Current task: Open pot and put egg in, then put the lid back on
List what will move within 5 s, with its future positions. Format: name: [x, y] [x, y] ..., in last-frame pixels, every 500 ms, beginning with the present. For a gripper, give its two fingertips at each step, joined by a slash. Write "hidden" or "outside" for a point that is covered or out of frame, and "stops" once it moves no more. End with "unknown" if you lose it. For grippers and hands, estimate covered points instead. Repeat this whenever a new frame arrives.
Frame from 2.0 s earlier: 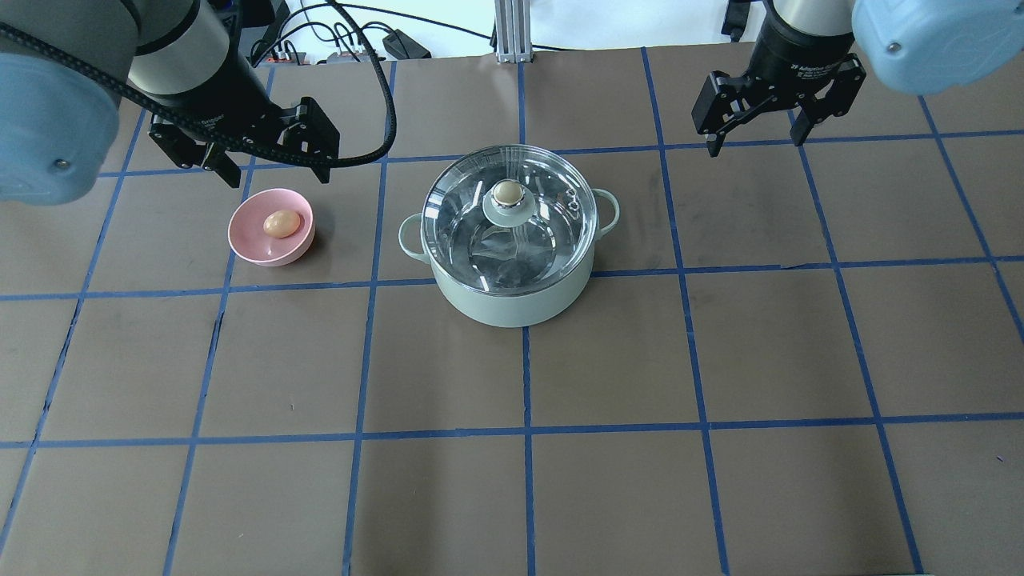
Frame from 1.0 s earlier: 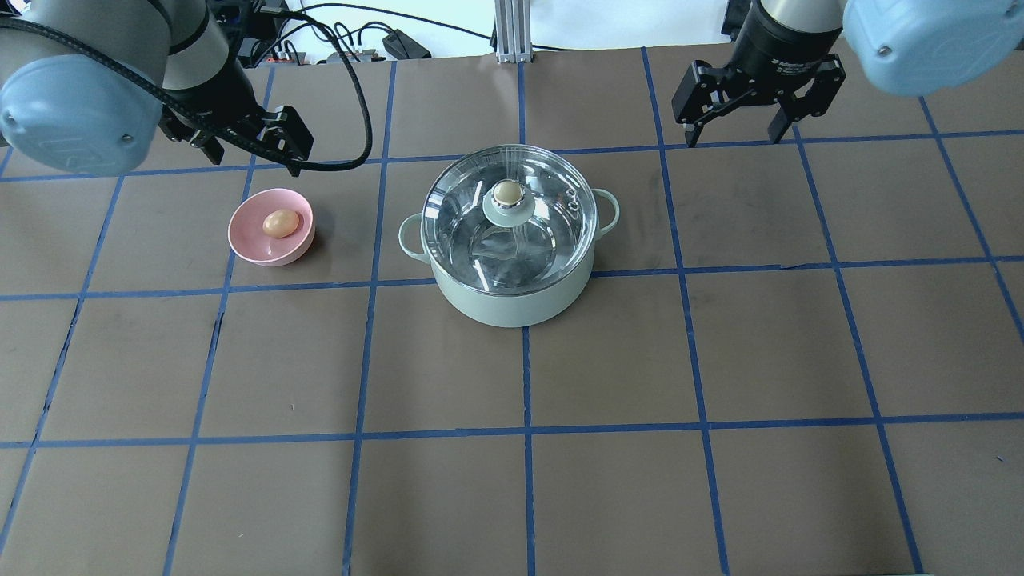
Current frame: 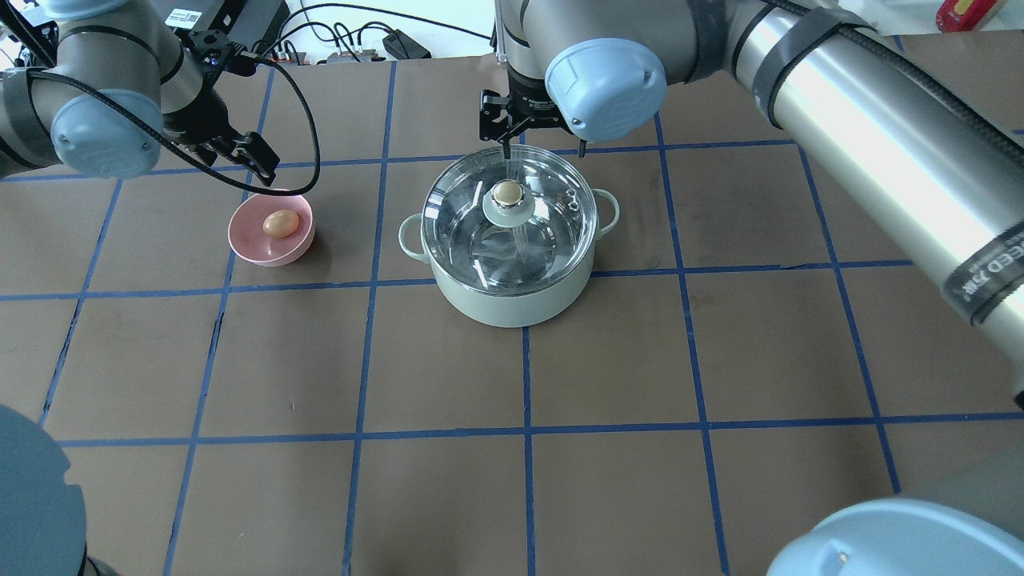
glass pot lid: [509, 219] [509, 219] [509, 219] [507, 219] [514, 207] [578, 167] [696, 137] [752, 133] [793, 134] [830, 136] [830, 138]
brown egg: [282, 224] [282, 224] [282, 224] [282, 224] [281, 225] [278, 229] [278, 232] hidden hidden hidden [335, 178]
robot's left gripper: [212, 162]/[266, 180] [228, 152]/[278, 175] [242, 175]/[285, 200] [245, 191]/[287, 214] [255, 210]/[295, 233] [262, 223]/[301, 244] [266, 229]/[301, 248] [277, 237]/[294, 246] [271, 229]/[289, 238] [240, 198]/[262, 206] [309, 182]/[336, 189]
robot's right gripper: [515, 152]/[583, 153] [475, 174]/[541, 177] [475, 198]/[540, 199] [480, 208]/[529, 210] [487, 202]/[523, 202] [550, 156]/[589, 155] [677, 124]/[717, 121] [791, 124]/[831, 118] [817, 128]/[856, 120] stops

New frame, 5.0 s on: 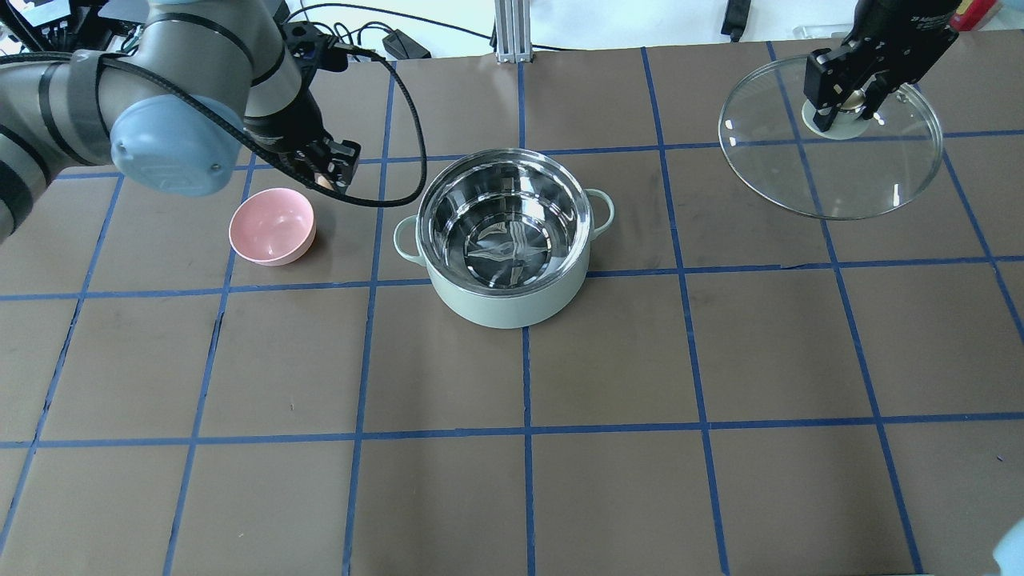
glass pot lid: [830, 138] [830, 138] [828, 140] [827, 141] [819, 143] [807, 143] [794, 144] [743, 149] [622, 167] [537, 188] [512, 203]
brown egg: [326, 176] [434, 202] hidden hidden hidden hidden [554, 258] stops
robot's left gripper: [299, 182]/[326, 189] [422, 210]/[450, 215] [469, 216]/[496, 219] [483, 232]/[509, 235] [494, 241]/[519, 244] [497, 246]/[530, 248] [467, 208]/[518, 213] [329, 173]/[407, 175] [210, 195]/[301, 188] [174, 201]/[262, 190] [195, 206]/[280, 196]
robot's right gripper: [823, 133]/[862, 123] [822, 133]/[860, 123] [819, 137]/[857, 128] [818, 139]/[856, 129] [821, 139]/[859, 129] [821, 139]/[859, 129] [814, 138]/[852, 129] [726, 143]/[765, 133] [611, 159]/[649, 149] [524, 179]/[560, 170] [496, 193]/[531, 184]

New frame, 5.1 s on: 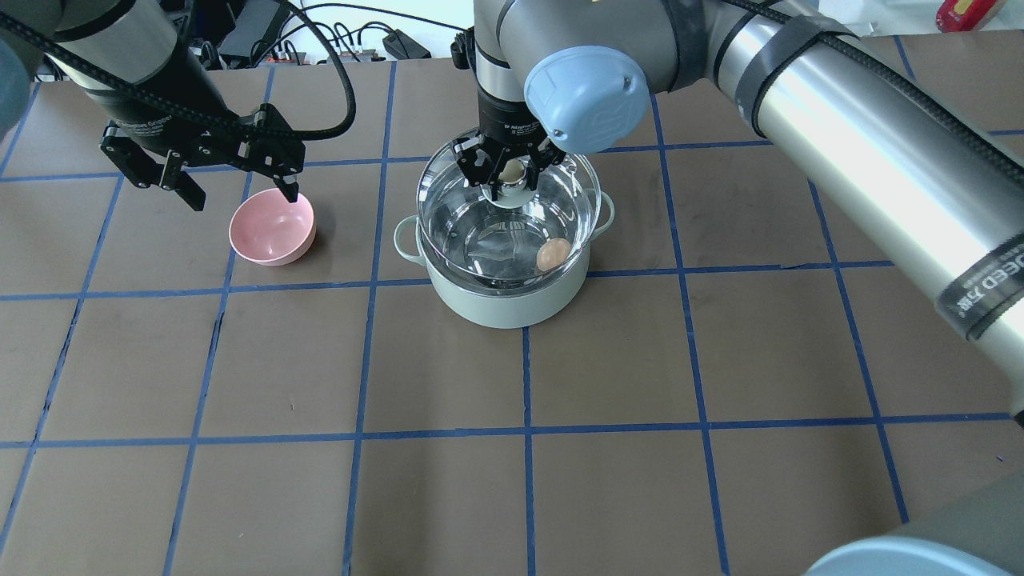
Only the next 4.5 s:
robot's left gripper: [201, 205]/[286, 196] [224, 185]/[308, 179] [234, 187]/[317, 182] [233, 188]/[315, 183] [236, 189]/[316, 185] [238, 179]/[319, 174] [233, 171]/[315, 167] stops
robot's right gripper: [495, 194]/[530, 186] [490, 203]/[525, 195] [489, 209]/[523, 201] [489, 210]/[522, 202] [491, 212]/[523, 203] [493, 214]/[525, 204] [488, 213]/[527, 201] [488, 192]/[552, 173] [598, 153]/[671, 142] [703, 136]/[780, 133]

